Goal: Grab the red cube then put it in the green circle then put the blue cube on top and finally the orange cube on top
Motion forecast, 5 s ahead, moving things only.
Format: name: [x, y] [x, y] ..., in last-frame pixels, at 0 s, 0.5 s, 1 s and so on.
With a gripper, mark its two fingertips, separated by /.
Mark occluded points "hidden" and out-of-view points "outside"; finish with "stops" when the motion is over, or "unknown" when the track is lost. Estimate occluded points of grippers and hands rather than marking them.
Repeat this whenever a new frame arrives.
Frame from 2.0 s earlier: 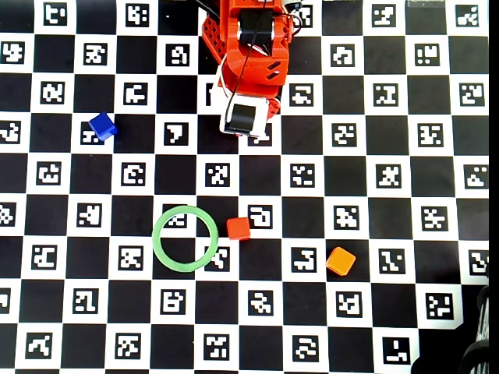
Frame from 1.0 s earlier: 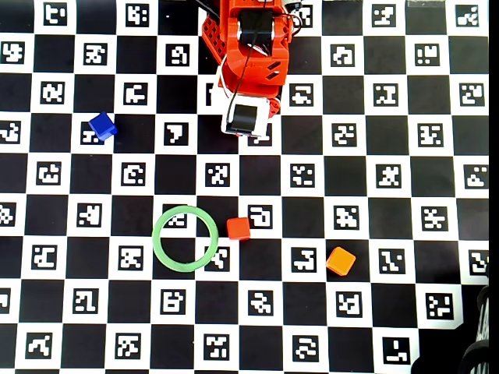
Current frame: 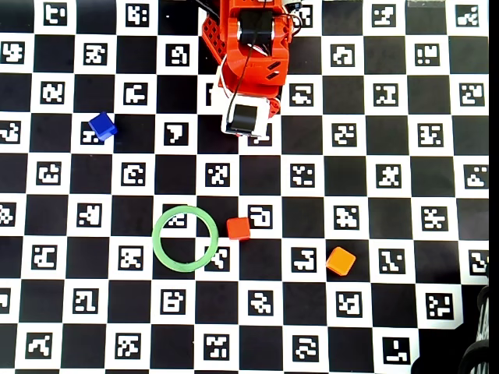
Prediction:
red robot gripper: [242, 135]/[238, 134] [246, 140]/[240, 139] [249, 141]/[243, 139] [251, 141]/[246, 137] [248, 175]/[248, 158] [238, 231]/[241, 196] [236, 253]/[239, 211] [237, 264]/[240, 218] [239, 266]/[241, 218] [242, 267]/[243, 219] [244, 269]/[244, 219]

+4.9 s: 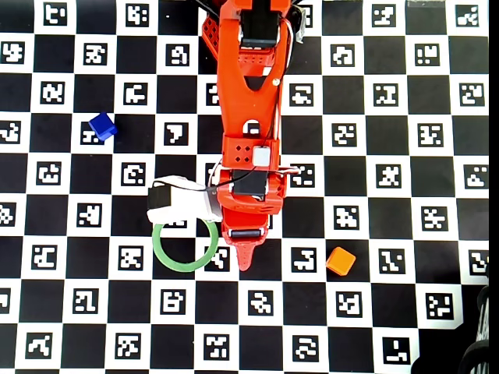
red robot gripper: [244, 269]/[244, 219] [243, 269]/[242, 218] [244, 270]/[241, 218] [243, 252]/[240, 218] [244, 242]/[242, 218] [246, 233]/[244, 210] [240, 228]/[241, 206] [214, 238]/[216, 216] [193, 251]/[195, 229] [189, 256]/[191, 233] [188, 256]/[189, 233]

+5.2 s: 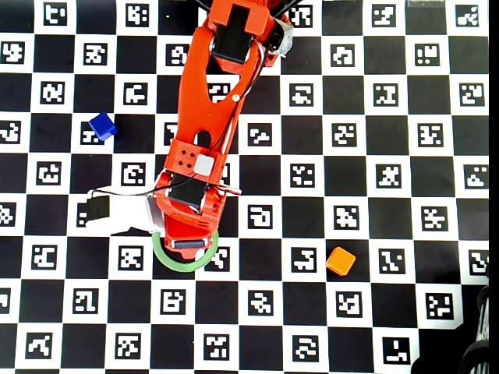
red robot gripper: [188, 256]/[189, 232] [188, 254]/[189, 231] [188, 254]/[189, 231] [186, 253]/[186, 229] [184, 255]/[185, 228] [182, 258]/[184, 227] [184, 276]/[184, 226] [185, 271]/[185, 221] [181, 254]/[184, 205] [153, 222]/[161, 173] [110, 179]/[120, 133]

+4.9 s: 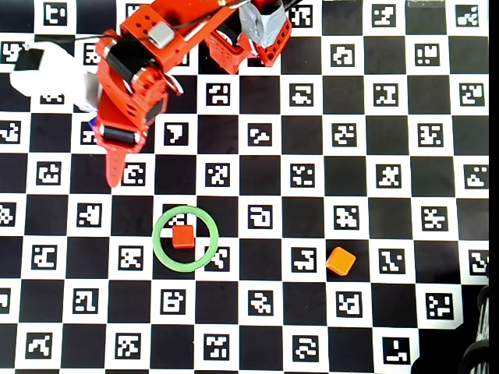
red robot gripper: [113, 185]/[125, 139] [105, 161]/[110, 117] [106, 154]/[108, 111] [101, 158]/[104, 114] [101, 159]/[104, 114] [101, 161]/[104, 114] [104, 161]/[103, 114] [111, 161]/[102, 114] [114, 159]/[101, 112] [113, 160]/[99, 113] [116, 164]/[100, 115]

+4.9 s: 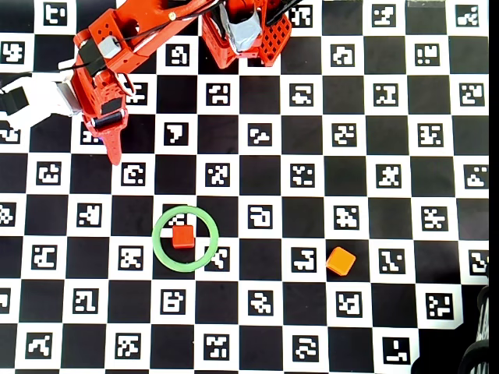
blue cube: [103, 126] [103, 126] [103, 126] [103, 126] hidden [92, 108] [103, 131] hidden [173, 210] hidden hidden
red robot gripper: [115, 164]/[100, 115] [116, 164]/[100, 115] [118, 163]/[99, 115] [108, 141]/[99, 115] [105, 134]/[97, 113] [95, 125]/[89, 104] [101, 147]/[99, 123] [135, 185]/[135, 160] [164, 216]/[165, 192] [181, 242]/[180, 218] [185, 255]/[183, 231]

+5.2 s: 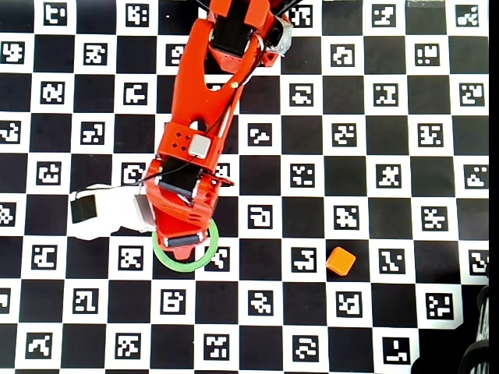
red robot gripper: [182, 256]/[181, 232] [169, 252]/[170, 228] [159, 248]/[161, 225] [158, 247]/[162, 224] [164, 244]/[168, 221] [176, 244]/[179, 221] [181, 247]/[182, 224] [182, 249]/[182, 225] [184, 251]/[182, 226] stops

